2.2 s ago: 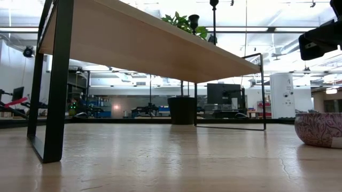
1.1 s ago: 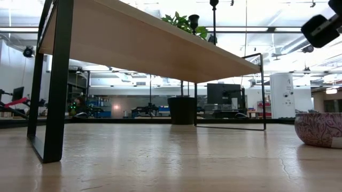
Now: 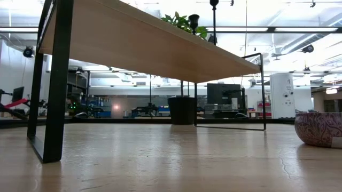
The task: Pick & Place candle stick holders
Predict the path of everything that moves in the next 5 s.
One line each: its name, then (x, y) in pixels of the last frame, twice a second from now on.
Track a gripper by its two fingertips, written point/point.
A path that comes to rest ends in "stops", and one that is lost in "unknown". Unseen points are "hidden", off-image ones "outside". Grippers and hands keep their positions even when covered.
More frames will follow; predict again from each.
tall black candlestick holder: hidden hidden hidden (168, 1) (167, 0) hidden hidden hidden (239, 32) stops
robot's right gripper: outside outside outside outside outside outside outside outside (228, 33)/(228, 33) (228, 39)/(228, 39) (229, 41)/(229, 41)

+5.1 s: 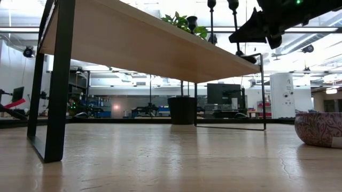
robot's right gripper: (229, 42)/(229, 42) (228, 42)/(231, 45) (227, 31)/(230, 35) (242, 31)/(243, 37) (271, 11)/(265, 23) outside/(304, 12) (332, 28)/(325, 34) outside outside outside outside

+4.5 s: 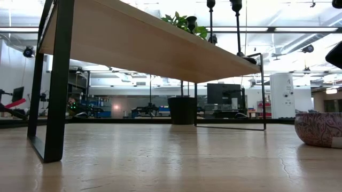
robot's left gripper: outside outside outside outside outside outside outside outside outside (103, 10)/(103, 10) (87, 37)/(87, 37)

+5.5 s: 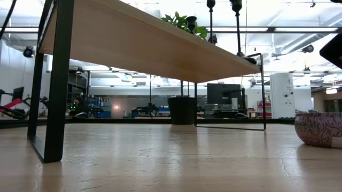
pink patterned bowl: (324, 130) (324, 130) (324, 130) (324, 130) (324, 130) (324, 130) (324, 130) (325, 130) (327, 114) (279, 83) (232, 52)
robot's left gripper: (90, 33)/(90, 33) (91, 34)/(89, 33) (101, 5)/outside outside outside outside stops

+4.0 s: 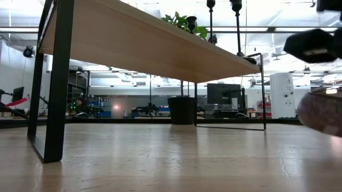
pink patterned bowl: (327, 114) (279, 83) (232, 52) (184, 21) (178, 25) (177, 23) stops
robot's right gripper: outside outside outside (187, 10)/(187, 10) (179, 20)/(179, 20) (170, 4)/(168, 11) outside outside outside outside outside

